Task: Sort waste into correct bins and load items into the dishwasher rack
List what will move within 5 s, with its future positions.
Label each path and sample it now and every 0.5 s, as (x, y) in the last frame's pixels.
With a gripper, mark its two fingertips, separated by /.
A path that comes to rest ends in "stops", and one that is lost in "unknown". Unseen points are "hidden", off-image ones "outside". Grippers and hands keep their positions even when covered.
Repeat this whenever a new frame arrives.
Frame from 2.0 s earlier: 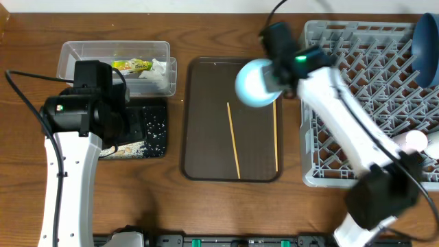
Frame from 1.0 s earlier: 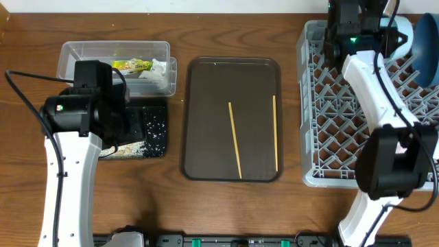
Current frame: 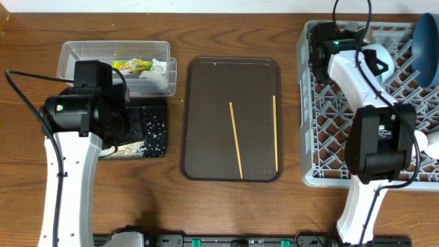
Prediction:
light blue bowl: (377, 63) (366, 74) hidden hidden hidden hidden hidden hidden hidden hidden hidden
wooden chopstick: (236, 141) (236, 141) (236, 141) (236, 141) (236, 141) (236, 141) (236, 141) (235, 141) (230, 140) (187, 131) (145, 122)
robot's left gripper: (121, 137)/(145, 131) (121, 137)/(145, 131) (127, 129)/(153, 123) (175, 111)/(199, 109) (214, 124)/(236, 123) (222, 133)/(243, 135) (226, 135)/(243, 136) (231, 137)/(236, 138) (231, 137)/(232, 137) (202, 120)/(203, 120) (137, 108)/(138, 108)
robot's right gripper: (385, 69)/(385, 69) (354, 85)/(371, 82) (320, 83)/(359, 84) (310, 99)/(347, 101) (326, 99)/(363, 107) stops

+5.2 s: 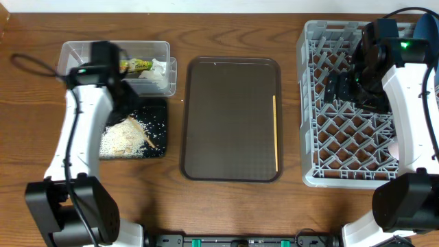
wooden chopstick: (130, 119) (115, 123) (115, 123) (136, 119) (192, 115) (229, 130) (237, 130) stops
robot's left gripper: (121, 114)/(122, 113) (109, 120)/(109, 119) (109, 120)/(110, 119) (119, 119)/(120, 118) (195, 108)/(196, 107) (235, 125)/(236, 125) (237, 124)/(239, 124) (219, 123)/(235, 123) (136, 111)/(160, 101) (106, 125)/(128, 109) (106, 125)/(128, 109)
robot's right gripper: (326, 100)/(362, 108) (326, 100)/(362, 108) (326, 100)/(362, 108) (326, 100)/(362, 108) (326, 100)/(362, 108) (326, 101)/(362, 109) (326, 101)/(362, 109) (313, 103)/(350, 108) (266, 96)/(300, 93) (252, 112)/(284, 110) (249, 123)/(279, 122)

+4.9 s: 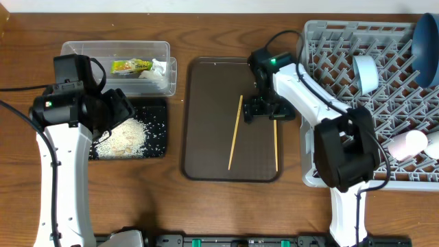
wooden chopstick: (275, 133) (276, 133) (257, 137) (279, 119) (300, 100) (308, 98) (311, 99) (313, 100) hidden hidden hidden
robot's right gripper: (250, 122)/(280, 121) (249, 126)/(276, 125) (256, 129)/(262, 129) (262, 132)/(262, 132) (297, 89)/(297, 89) (326, 87)/(326, 87) (318, 97)/(318, 97) (314, 97)/(323, 97) (256, 84)/(272, 81) (228, 123)/(241, 121) (240, 130)/(241, 130)

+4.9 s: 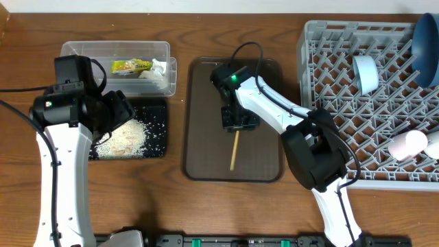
wooden chopstick: (237, 132) (242, 132) (271, 122) (299, 111) (315, 106) stops
robot's left gripper: (106, 127)/(129, 111) (106, 127)/(129, 112) (106, 127)/(129, 111) (106, 127)/(129, 111) (106, 127)/(129, 112) (106, 127)/(129, 111) (120, 113)/(150, 101) (134, 139)/(167, 135) (121, 148)/(157, 145) (117, 164)/(154, 162) (117, 164)/(154, 162)
robot's right gripper: (237, 131)/(243, 130) (242, 128)/(242, 128) (283, 79)/(283, 79) (321, 88)/(321, 88) (314, 104)/(315, 104) (313, 107)/(318, 106) (305, 68)/(332, 67) (308, 97)/(342, 98) (319, 99)/(357, 99) (322, 143)/(360, 142) (321, 147)/(360, 147)

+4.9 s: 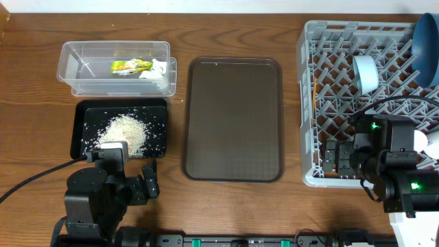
robot's right gripper: (321, 147)/(360, 147) (326, 150)/(366, 149) (325, 143)/(365, 142) (325, 140)/(365, 138) (324, 136)/(363, 135) (321, 140)/(358, 139) stops

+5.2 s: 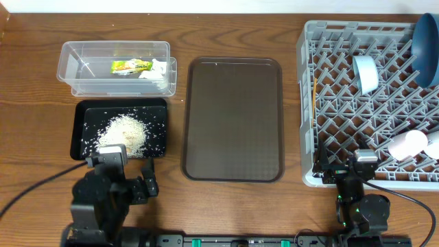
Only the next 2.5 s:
robot's left gripper: (114, 164)/(151, 160) (120, 149)/(154, 145) (120, 143)/(153, 139) stops

